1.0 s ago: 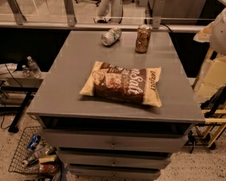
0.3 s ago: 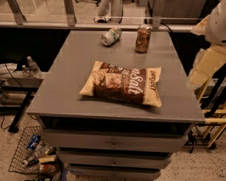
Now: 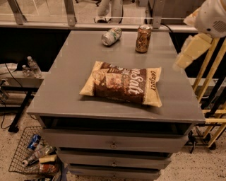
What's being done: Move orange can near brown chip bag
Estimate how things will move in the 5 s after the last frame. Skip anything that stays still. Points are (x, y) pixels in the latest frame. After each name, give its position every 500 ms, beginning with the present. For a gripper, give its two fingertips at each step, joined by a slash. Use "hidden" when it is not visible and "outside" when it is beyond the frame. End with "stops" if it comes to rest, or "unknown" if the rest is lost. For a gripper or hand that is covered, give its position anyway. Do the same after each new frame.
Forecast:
orange can: (143, 39) (143, 39) (143, 39) (143, 39) (143, 39) (143, 39) (143, 39) (143, 39) (142, 39) (139, 39) (137, 40)
robot gripper: (175, 68)/(184, 21) (161, 59)/(178, 21) (159, 60)/(177, 24) (148, 56)/(164, 28) (142, 50)/(155, 28) (138, 45)/(149, 27) (135, 42)/(146, 27) (133, 40)/(142, 26) (134, 36)/(138, 30) (132, 37)/(136, 30) (129, 38)/(133, 31)

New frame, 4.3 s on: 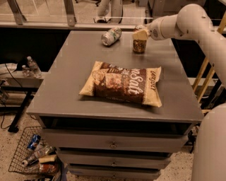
orange can: (140, 39) (137, 40) (135, 41) (134, 45) (134, 55) (136, 60) (137, 64) stops
brown chip bag: (122, 84) (122, 84) (122, 84) (122, 84) (122, 84) (122, 86) (121, 87) (121, 88) (121, 88) stops
robot gripper: (132, 36)/(136, 30) (130, 38)/(134, 31) (128, 39)/(132, 32) (126, 43)/(130, 35) (126, 54)/(131, 45) (127, 60)/(132, 50) (128, 64)/(133, 54) (127, 64)/(133, 54) (126, 66)/(133, 52) (124, 72)/(137, 47) (123, 71)/(140, 41)

